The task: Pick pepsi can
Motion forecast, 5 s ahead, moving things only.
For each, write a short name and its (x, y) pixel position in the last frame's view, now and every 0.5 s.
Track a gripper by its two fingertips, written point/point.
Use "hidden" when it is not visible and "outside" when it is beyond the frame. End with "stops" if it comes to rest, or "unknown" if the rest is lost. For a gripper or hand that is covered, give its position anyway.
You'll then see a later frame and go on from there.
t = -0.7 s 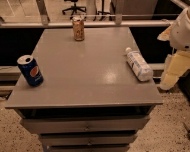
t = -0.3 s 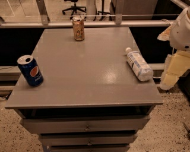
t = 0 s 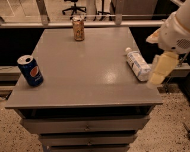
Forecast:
blue pepsi can: (31, 71) (31, 71) (31, 71) (31, 71) (31, 71) (31, 71) (31, 71) (31, 71) (31, 71) (31, 71) (33, 68)
robot gripper: (151, 86)/(147, 40) (113, 85)/(112, 42) (99, 84)/(100, 43) (91, 83)/(94, 43) (71, 82)/(78, 46) (53, 83)/(61, 47) (40, 87)/(48, 52) (31, 87)/(40, 54) (21, 87)/(31, 56) (20, 77)/(28, 61) (24, 72)/(32, 59)

